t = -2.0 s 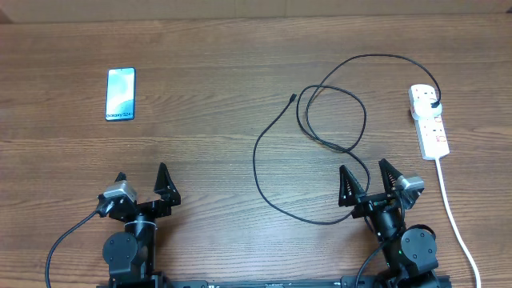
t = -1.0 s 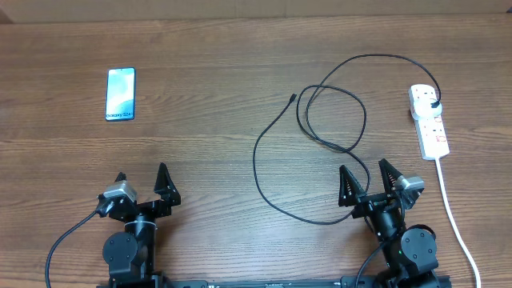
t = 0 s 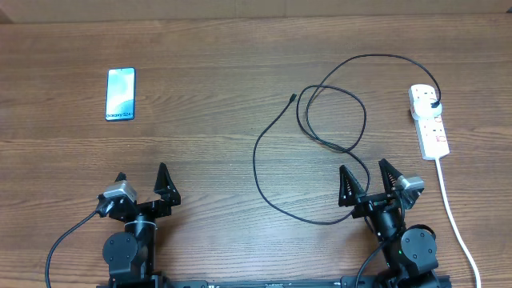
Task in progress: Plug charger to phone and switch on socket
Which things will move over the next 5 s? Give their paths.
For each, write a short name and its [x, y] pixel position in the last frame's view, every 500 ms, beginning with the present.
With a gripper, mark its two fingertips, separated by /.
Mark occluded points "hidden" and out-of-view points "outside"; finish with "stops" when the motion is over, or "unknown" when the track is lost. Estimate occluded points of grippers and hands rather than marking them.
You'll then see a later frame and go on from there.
robot's left gripper: [123, 174]/[161, 165] [124, 174]/[162, 166] [130, 172]/[168, 166] [126, 165]/[167, 160] [83, 133]/[128, 118] [92, 117]/[135, 110] [96, 111]/[136, 109] [99, 88]/[136, 86] [94, 94]/[130, 90] [95, 89]/[130, 87] [104, 93]/[138, 93]

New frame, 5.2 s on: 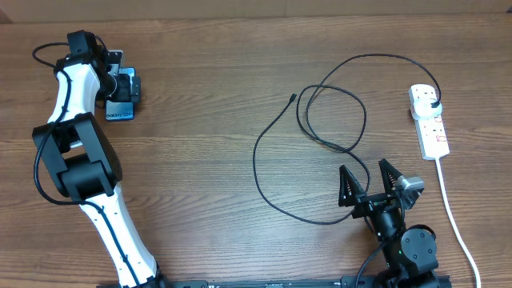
blue-screen smartphone: [120, 94] [120, 94] [121, 94] [122, 95] [122, 97] [144, 81] [228, 91] [244, 109] [244, 111] [245, 108] [236, 105]
robot's left gripper: [104, 92]/[138, 92] [106, 95]/[137, 93] [106, 97]/[136, 94] [108, 97]/[134, 94] [107, 97]/[132, 93] [127, 82]/[152, 77] [225, 90]/[249, 88] [235, 114]/[260, 106] [237, 124]/[261, 111] [239, 122]/[259, 102] [232, 119]/[251, 98]

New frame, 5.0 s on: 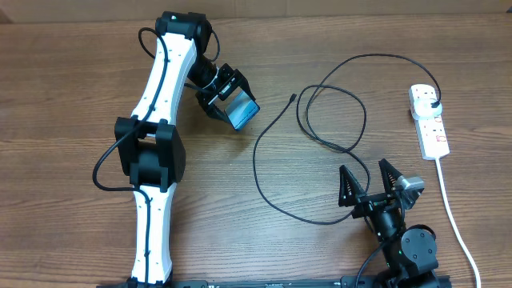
blue-screen smartphone: [236, 105] [232, 113] [235, 110] [235, 108] [237, 108] [240, 108] [245, 108] [251, 109] [257, 110] [261, 111] [267, 112]
robot's left gripper: [232, 119]/[251, 98] [225, 122]/[248, 108] [223, 115]/[247, 104] [224, 113]/[249, 103] [227, 112]/[251, 100] [230, 115]/[253, 101] [236, 117]/[257, 101] [242, 112]/[263, 95] [249, 113]/[269, 95] [254, 113]/[274, 96] [248, 110]/[277, 87]
robot's right gripper: [345, 167]/[381, 161] [345, 167]/[381, 161] [337, 171]/[367, 164] [329, 179]/[338, 176] [307, 175]/[323, 174] [270, 132]/[294, 135] [249, 121]/[277, 127] [249, 110]/[272, 119] [255, 106]/[274, 114] [267, 106]/[272, 109] [277, 111]/[278, 111]

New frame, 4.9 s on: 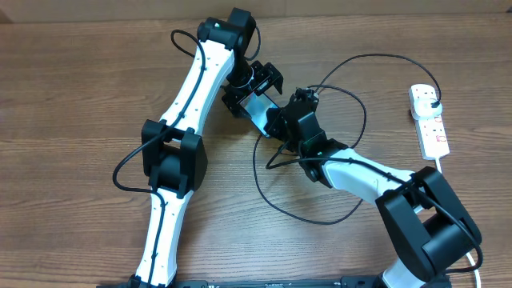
blue-screen smartphone: [262, 113] [287, 110] [278, 95] [272, 96] [267, 89] [263, 80] [252, 79] [245, 82] [243, 85] [241, 89] [237, 87]
robot's left gripper: [251, 114]/[279, 90] [211, 103]/[243, 84] [196, 107]/[230, 91] [190, 113]/[225, 100] [224, 99]/[245, 92] [244, 91]/[254, 74] [245, 80]/[246, 54] [245, 77]/[243, 52] [245, 77]/[244, 59] [245, 81]/[245, 67] [245, 78]/[245, 78]
robot's right gripper: [274, 112]/[274, 112] [294, 105]/[294, 105] [290, 94]/[291, 94] [286, 94]/[286, 94] [283, 90]/[283, 90] [282, 77]/[282, 77] [262, 83]/[262, 83] [257, 84]/[257, 84] [256, 85]/[256, 85] [250, 90]/[250, 90] [241, 82]/[248, 104]

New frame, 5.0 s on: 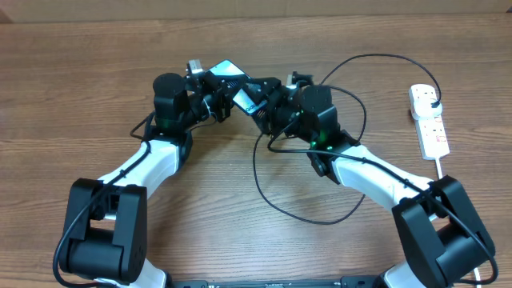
blue-screen smartphone: [237, 87] [214, 88] [214, 92] [214, 95] [214, 95] [214, 96] [215, 96] [216, 97] [217, 97] [234, 94] [231, 93]
robot's left gripper: [245, 78]/[245, 78] [219, 79]/[219, 78] [223, 92]/[223, 92] [225, 89]/[225, 88] [225, 89]/[225, 89] [225, 90]/[225, 89] [225, 90]/[225, 89] [225, 90]/[225, 89] [230, 90]/[230, 89] [243, 87]/[243, 86] [241, 86]/[241, 85]
robot's right gripper: [241, 82]/[248, 104] [280, 79]/[294, 101] [275, 102]/[304, 110] [279, 100]/[306, 102] [279, 98]/[302, 102] [278, 96]/[298, 100] [281, 96]/[299, 101] [283, 96]/[298, 99] [283, 95]/[296, 99] [285, 96]/[296, 99] [291, 98]/[291, 98]

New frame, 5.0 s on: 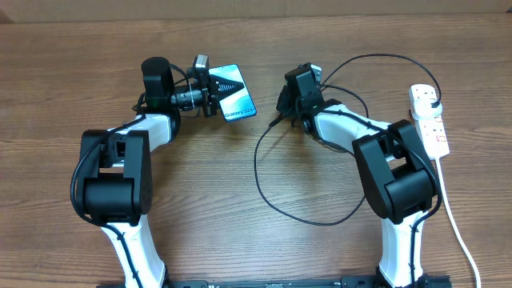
blue-screen smartphone: [231, 93] [221, 92] [224, 95] [232, 95] [239, 91] [238, 88] [238, 87] [238, 86] [238, 85] stops
black charger cable: [337, 137] [338, 142] [339, 149] [338, 150] [337, 147] stops
robot's left gripper: [241, 86]/[241, 85] [225, 85]/[225, 85] [238, 91]/[238, 90] [238, 87]/[238, 87] [249, 84]/[249, 84] [250, 82]/[250, 81] [250, 81]/[250, 80] [249, 80]/[249, 79] stops
robot's right gripper: [291, 98]/[291, 98] [287, 112]/[287, 112] [265, 140]/[265, 140] [259, 144]/[259, 144] [254, 129]/[254, 129] [253, 126]/[253, 126] [252, 123]/[252, 123] [249, 120]/[249, 120] stops

